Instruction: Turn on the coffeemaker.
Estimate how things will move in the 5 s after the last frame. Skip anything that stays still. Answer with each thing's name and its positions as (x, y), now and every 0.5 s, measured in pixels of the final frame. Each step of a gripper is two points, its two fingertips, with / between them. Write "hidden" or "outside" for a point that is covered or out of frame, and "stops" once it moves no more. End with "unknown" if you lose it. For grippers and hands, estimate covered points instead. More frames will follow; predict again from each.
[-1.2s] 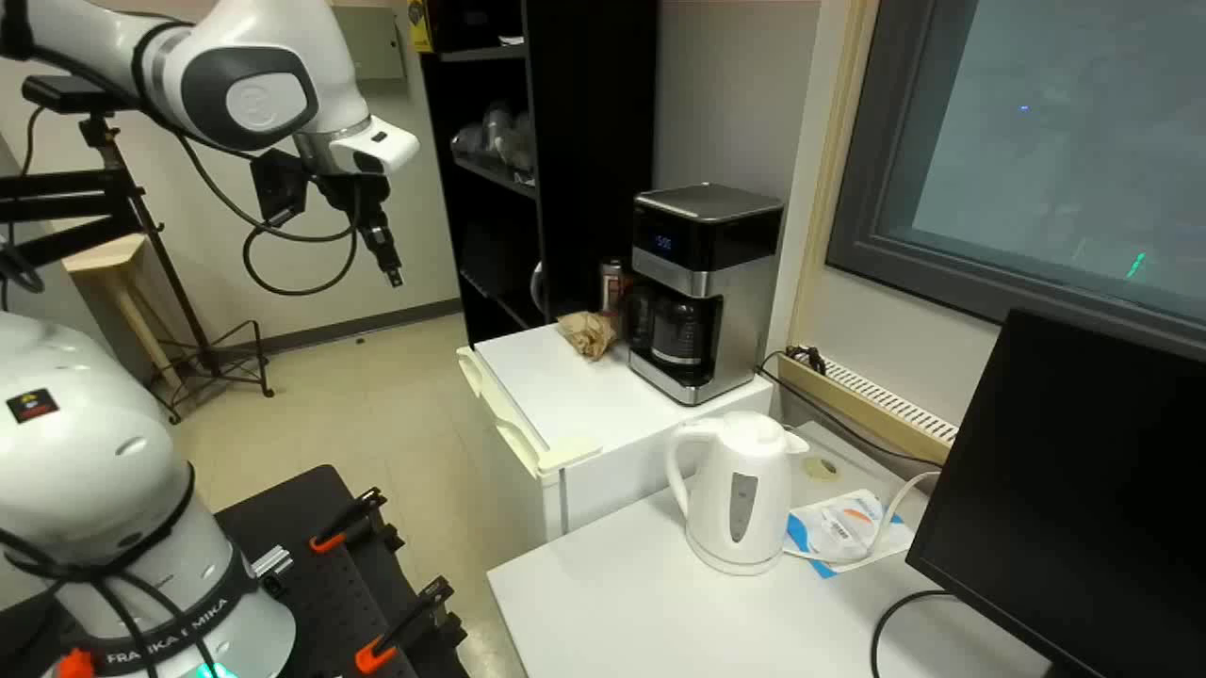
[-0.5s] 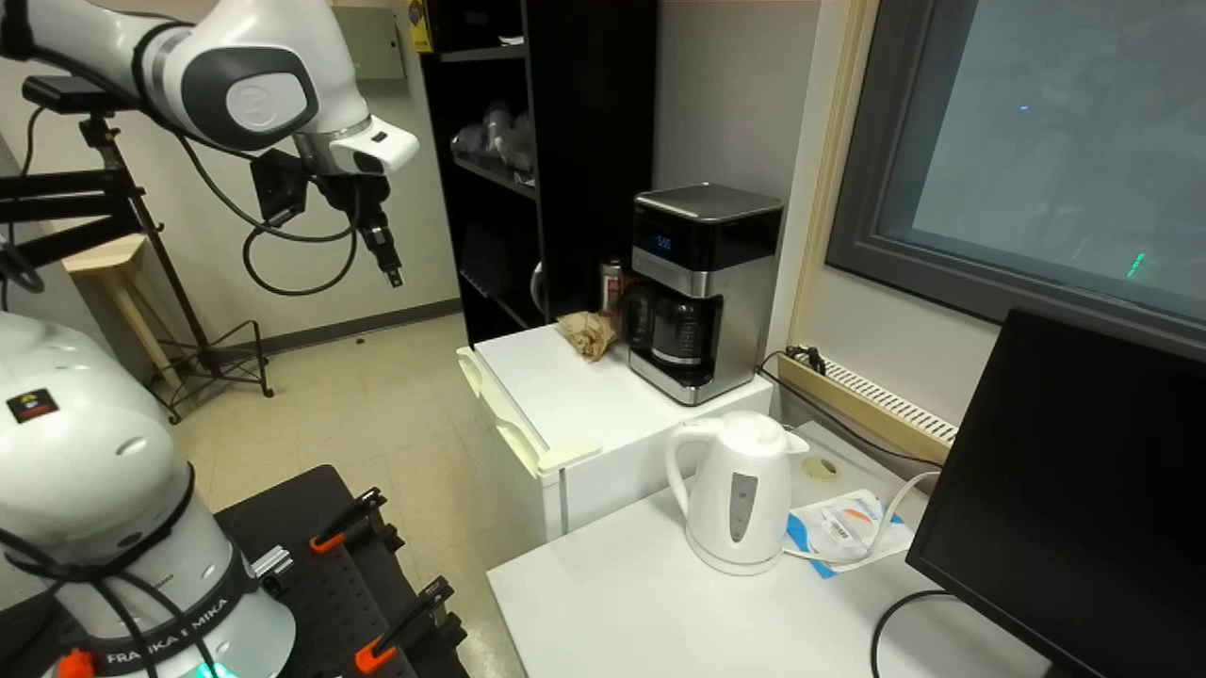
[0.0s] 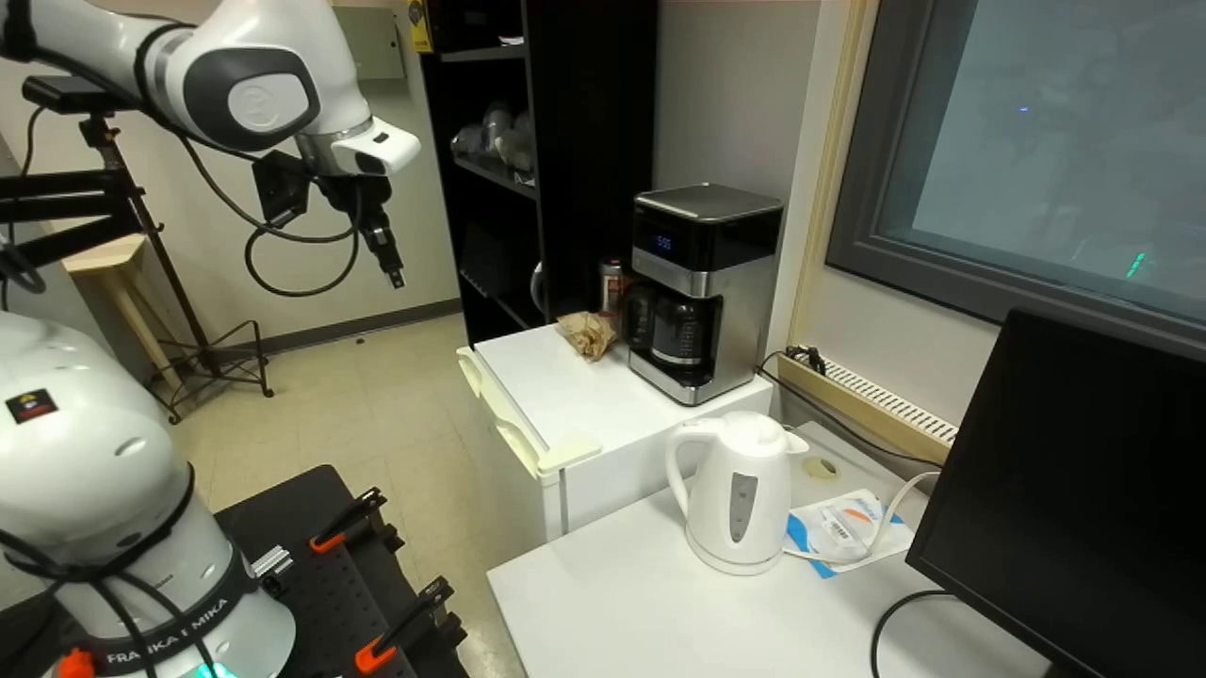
gripper: (402, 286)/(386, 256) (447, 304)/(430, 279) (511, 295)/(488, 289) (548, 261)/(539, 266) (574, 240)/(574, 240) (593, 246)/(592, 246) (610, 258)/(610, 258) (623, 261)/(623, 261) (631, 264)/(631, 263) stops

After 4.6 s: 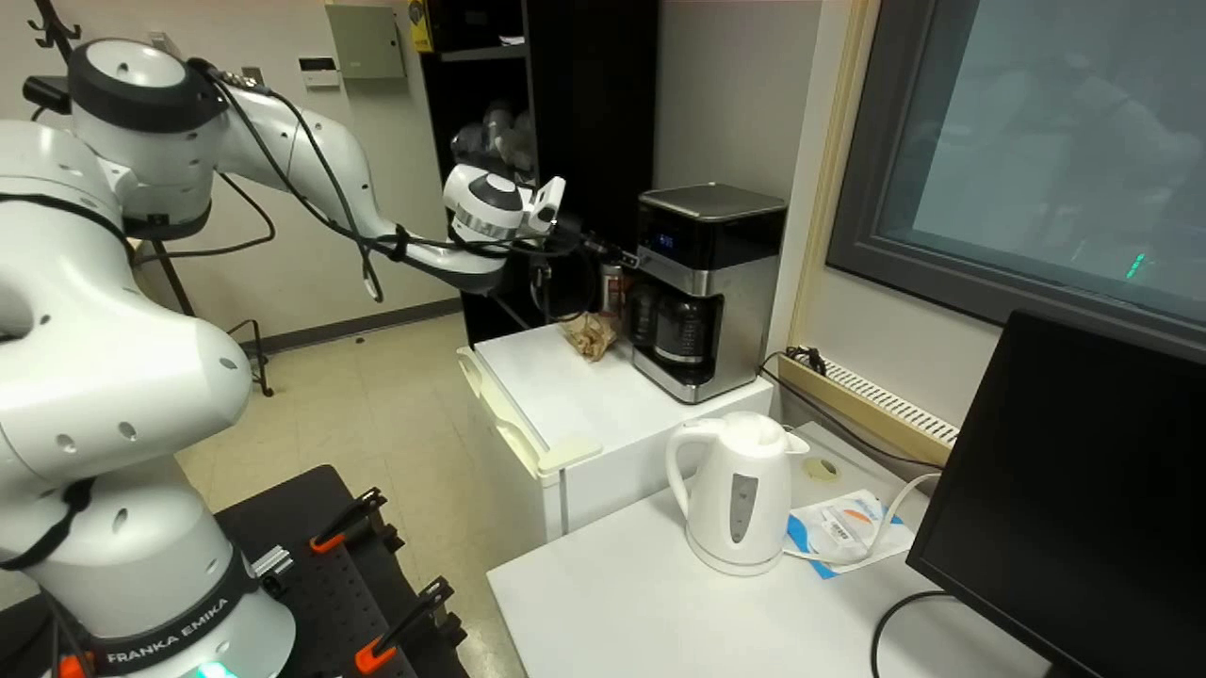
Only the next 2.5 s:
gripper: (634, 263)/(634, 263) (637, 259)/(637, 259) (638, 264)/(638, 264) (607, 268)/(607, 268) (592, 258)/(591, 258) (585, 253)/(585, 253)

